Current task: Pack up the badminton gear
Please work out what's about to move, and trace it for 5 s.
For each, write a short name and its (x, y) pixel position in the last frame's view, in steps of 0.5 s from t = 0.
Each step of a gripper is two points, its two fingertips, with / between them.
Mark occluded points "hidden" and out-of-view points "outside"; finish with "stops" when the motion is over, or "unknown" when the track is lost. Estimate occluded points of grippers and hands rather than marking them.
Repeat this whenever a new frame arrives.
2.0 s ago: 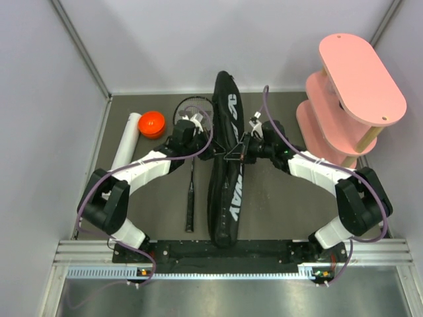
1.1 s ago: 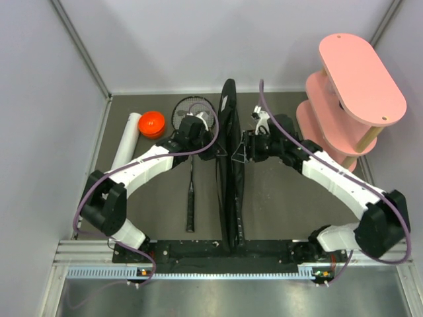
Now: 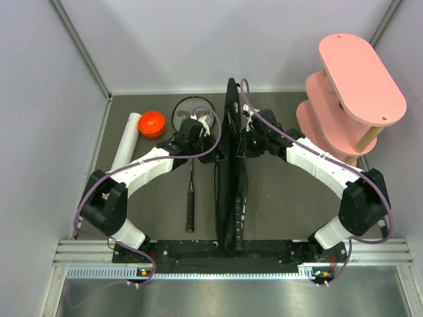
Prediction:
black Crossway racket bag: (231, 168) (229, 172) (231, 176) (233, 177) (232, 172) (234, 173) (238, 174) (240, 171) (241, 171) (243, 171) (247, 169)
robot's left gripper: (226, 159)/(226, 159) (228, 169)/(228, 169) (225, 174)/(225, 174) (227, 167)/(227, 167) (229, 165)/(229, 165) (234, 164)/(234, 164) (235, 165)/(235, 165) (236, 165)/(236, 165) (236, 165)/(236, 165) (237, 165)/(237, 165) (234, 162)/(234, 162)
robot's right gripper: (238, 154)/(238, 154) (233, 154)/(233, 154) (235, 160)/(235, 160) (244, 162)/(251, 161) (241, 176)/(253, 172) (237, 195)/(238, 195) (237, 207)/(239, 206) (237, 194)/(247, 190) (240, 164)/(253, 162) (251, 164)/(251, 164) (255, 156)/(255, 156)

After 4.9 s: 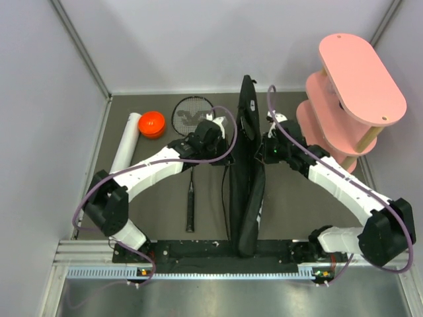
black Crossway racket bag: (248, 169) (244, 172) (245, 171) (244, 172) (246, 172) (248, 168) (247, 153) (246, 152) (247, 152) (247, 154) (237, 160)
badminton racket: (193, 139) (193, 139) (193, 139) (193, 139) (194, 137) (197, 124) (214, 132) (214, 144) (218, 151) (219, 158) (225, 151)
robot's left gripper: (234, 162)/(234, 162) (216, 160)/(228, 160) (191, 167)/(202, 167) (191, 170)/(197, 170) (195, 165)/(195, 165) (194, 160)/(194, 160) (199, 172)/(199, 172) (197, 182)/(197, 182) (199, 184)/(199, 184) (203, 190)/(203, 190) (217, 174)/(217, 174)
robot's right gripper: (256, 156)/(256, 156) (253, 158)/(253, 158) (254, 158)/(254, 158) (254, 158)/(254, 158) (254, 159)/(254, 159) (256, 155)/(256, 155) (250, 138)/(250, 138) (247, 137)/(247, 137) (245, 138)/(245, 138) (244, 139)/(244, 139) (235, 150)/(235, 150)

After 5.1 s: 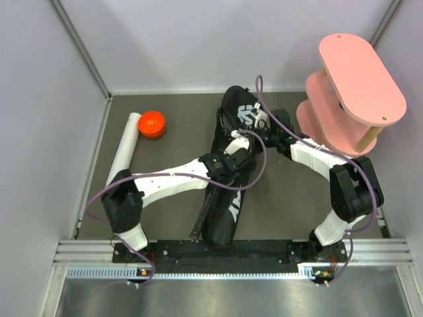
black Crossway racket bag: (233, 162) (229, 170) (226, 170) (227, 173) (225, 174) (225, 175) (226, 173) (227, 176) (226, 176) (225, 174) (222, 170)
badminton racket: (228, 147) (226, 153) (222, 155) (223, 156) (220, 162) (220, 164) (220, 164) (220, 164) (218, 164) stops
robot's left gripper: (222, 169)/(222, 169) (210, 168)/(227, 173) (200, 174)/(217, 173) (213, 176)/(213, 176) (214, 165)/(214, 165) (217, 165)/(217, 165) (214, 163)/(214, 163) (211, 164)/(211, 164) (212, 165)/(212, 165) (214, 163)/(214, 163) (212, 160)/(212, 160)
robot's right gripper: (233, 151)/(233, 151) (231, 156)/(231, 156) (229, 159)/(229, 159) (230, 161)/(230, 161) (234, 163)/(240, 162) (233, 186)/(246, 180) (246, 189)/(246, 189) (246, 190)/(251, 188) (239, 194)/(240, 193) (235, 200)/(235, 200) (246, 220)/(246, 220)

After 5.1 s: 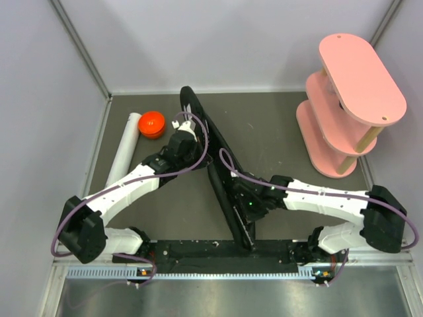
black Crossway racket bag: (221, 168) (217, 166) (214, 167) (215, 168) (220, 166) (231, 160) (228, 165) (222, 155) (219, 154) (225, 156) (224, 162)
badminton racket: (215, 161) (214, 161) (213, 162) (213, 164) (219, 163) (230, 158) (228, 161) (224, 154) (220, 154) (224, 155) (223, 159)
robot's left gripper: (211, 159)/(211, 159) (212, 158)/(212, 158) (214, 162)/(214, 162) (215, 163)/(215, 163) (217, 165)/(217, 165) (231, 157)/(231, 157) (224, 160)/(224, 160) (217, 179)/(229, 178) (220, 173)/(232, 170) (227, 170)/(227, 170) (223, 176)/(223, 176)
robot's right gripper: (246, 222)/(246, 222) (257, 230)/(257, 230) (240, 216)/(249, 210) (230, 216)/(238, 210) (230, 216)/(231, 215) (240, 200)/(242, 199) (236, 195)/(238, 194) (228, 187)/(231, 186) (225, 189)/(227, 189) (222, 191)/(227, 189) (226, 181)/(246, 181)

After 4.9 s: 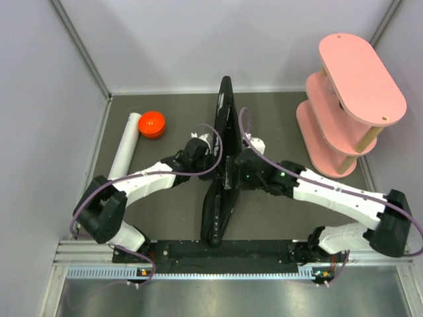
black Crossway racket bag: (224, 162) (223, 164) (222, 165) (221, 163) (220, 161) (221, 162) (218, 165) (212, 161) stops
badminton racket: (223, 158) (221, 160) (220, 160) (219, 160) (219, 158) (218, 159) (215, 161) (208, 160) stops
robot's left gripper: (223, 175)/(223, 175) (223, 176)/(223, 176) (223, 175)/(223, 175) (222, 173)/(222, 173) (222, 172)/(222, 172) (221, 170)/(221, 170) (216, 181)/(226, 179) (218, 189)/(219, 189) (219, 183)/(221, 183) (211, 182)/(223, 181) (197, 175)/(214, 170)
robot's right gripper: (225, 181)/(246, 181) (232, 192)/(250, 196) (231, 204)/(246, 205) (237, 213)/(247, 213) (237, 215)/(237, 215) (234, 211)/(234, 211) (231, 213)/(231, 213) (231, 214)/(231, 214) (222, 213)/(222, 213) stops

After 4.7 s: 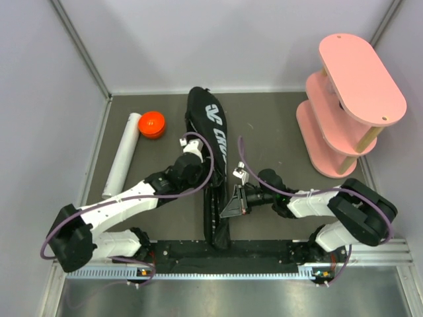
black Crossway racket bag: (210, 158) (209, 161) (208, 164) (208, 165) (208, 167) (207, 167) (208, 165) (210, 163) (217, 159) (221, 156) (221, 158)
robot's left gripper: (207, 179)/(222, 177) (193, 172)/(210, 164) (195, 170)/(209, 160) (188, 181)/(203, 171) (193, 186)/(206, 177) (206, 179)/(206, 179) (205, 168)/(205, 168) (207, 170)/(207, 170) (204, 159)/(204, 159) (199, 161)/(199, 161) (209, 160)/(209, 160)
robot's right gripper: (220, 215)/(220, 215) (219, 214)/(219, 214) (221, 217)/(221, 217) (219, 214)/(224, 212) (221, 214)/(227, 211) (219, 207)/(226, 204) (229, 177)/(240, 179) (228, 135)/(242, 141) (247, 128)/(264, 125) (249, 131)/(264, 125) (243, 140)/(263, 149)

